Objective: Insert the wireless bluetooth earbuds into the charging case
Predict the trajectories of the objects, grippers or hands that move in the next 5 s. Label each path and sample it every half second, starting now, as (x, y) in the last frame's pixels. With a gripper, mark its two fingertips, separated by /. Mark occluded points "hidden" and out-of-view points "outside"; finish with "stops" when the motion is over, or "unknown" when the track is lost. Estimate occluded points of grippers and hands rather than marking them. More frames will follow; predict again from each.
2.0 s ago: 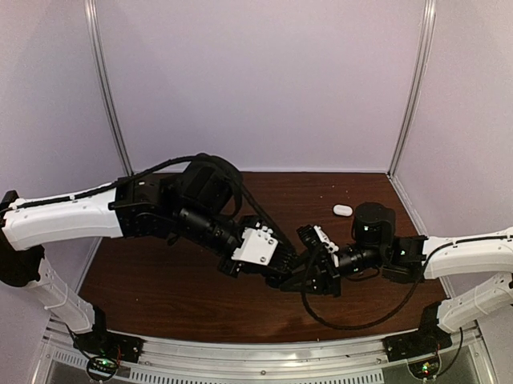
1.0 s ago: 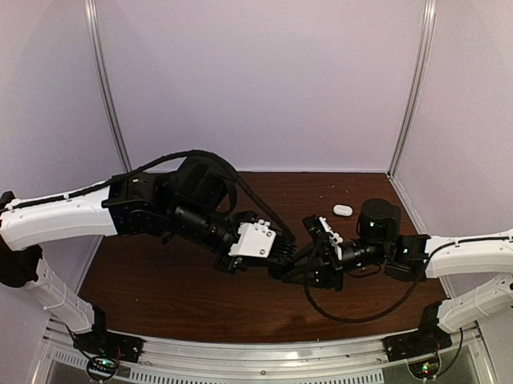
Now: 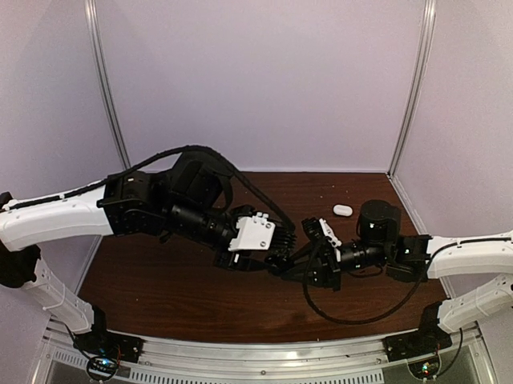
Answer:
black round charging case: (277, 264) (281, 260) (283, 257) (285, 253) (288, 250) stops
robot's left gripper: (283, 243)/(276, 269) (283, 245)/(277, 271) (287, 247)/(281, 268) (285, 237)/(281, 262) (282, 239)/(278, 261) (278, 243)/(276, 257) (284, 236)/(279, 269) (285, 218)/(285, 251) (293, 229)/(292, 254) (296, 231)/(295, 251) (293, 230)/(293, 242)
robot's right gripper: (281, 276)/(280, 269) (284, 271)/(283, 263) (286, 266)/(285, 259) (287, 263)/(286, 256) stops

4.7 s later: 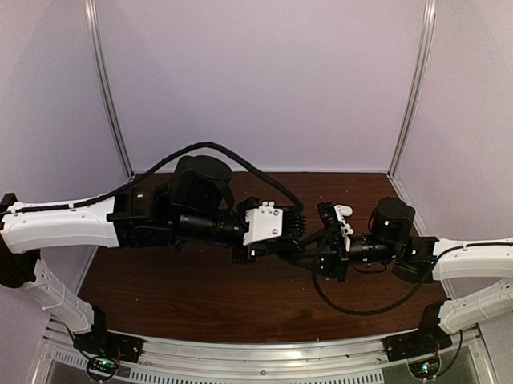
black round charging case: (289, 249) (288, 248) (289, 242) (292, 231) (295, 223) (295, 220) (296, 220) (297, 219) (301, 215) (301, 214) (297, 222)
robot's left gripper: (294, 230)/(293, 245) (290, 227)/(290, 237) (291, 218)/(291, 248) (288, 200)/(300, 228) (285, 201)/(303, 222) (289, 209)/(304, 226) (289, 209)/(303, 223) (291, 209)/(303, 222) (292, 209)/(305, 224) (283, 207)/(298, 234) (288, 202)/(297, 238)
robot's right gripper: (288, 260)/(287, 253) (288, 261)/(288, 253) (288, 258)/(288, 251) (291, 244)/(293, 236) (293, 234)/(296, 227) (293, 233)/(297, 226) (293, 234)/(297, 227) (294, 233)/(298, 226) (299, 227)/(303, 220) (299, 227)/(302, 220) (294, 238)/(297, 230)

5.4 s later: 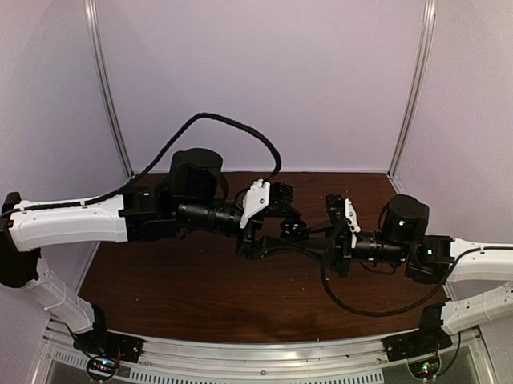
black round charging case: (293, 230) (293, 233) (293, 234) (294, 228) (293, 232) (293, 233) (292, 229) (292, 224) (292, 223) (293, 224) (288, 217)
robot's left gripper: (299, 217)/(299, 249) (299, 222)/(297, 248) (299, 220)/(298, 251) (291, 205)/(300, 233) (290, 219)/(294, 246) (291, 221)/(293, 250) (290, 215)/(293, 246) (290, 212)/(292, 241) (291, 212)/(294, 237) (293, 213)/(295, 238) (285, 206)/(290, 229)
robot's right gripper: (293, 244)/(294, 236) (292, 248)/(293, 240) (292, 247)/(293, 239) (294, 237)/(297, 230) (292, 241)/(294, 234) (290, 241)/(292, 235) (290, 236)/(291, 232) (289, 234)/(291, 230) (289, 233)/(290, 229) (291, 232)/(293, 224) (305, 223)/(312, 204)

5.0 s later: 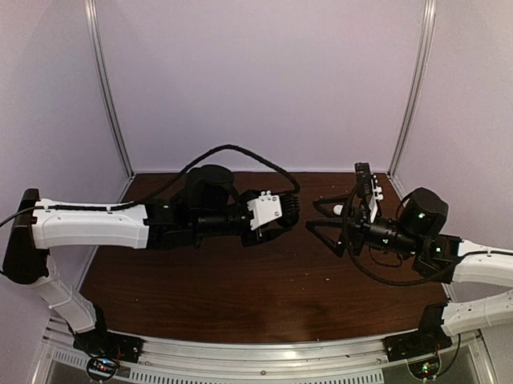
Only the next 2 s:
black round charging case: (288, 217) (306, 186) (302, 223) stops
robot's left gripper: (285, 204)/(289, 227) (303, 183)/(312, 195) (298, 220)/(307, 230) (288, 204)/(305, 219) (219, 150)/(242, 153)
robot's right gripper: (307, 222)/(314, 203) (330, 203)/(346, 191) (335, 201)/(353, 191) (335, 194)/(356, 187) (349, 176)/(369, 178)

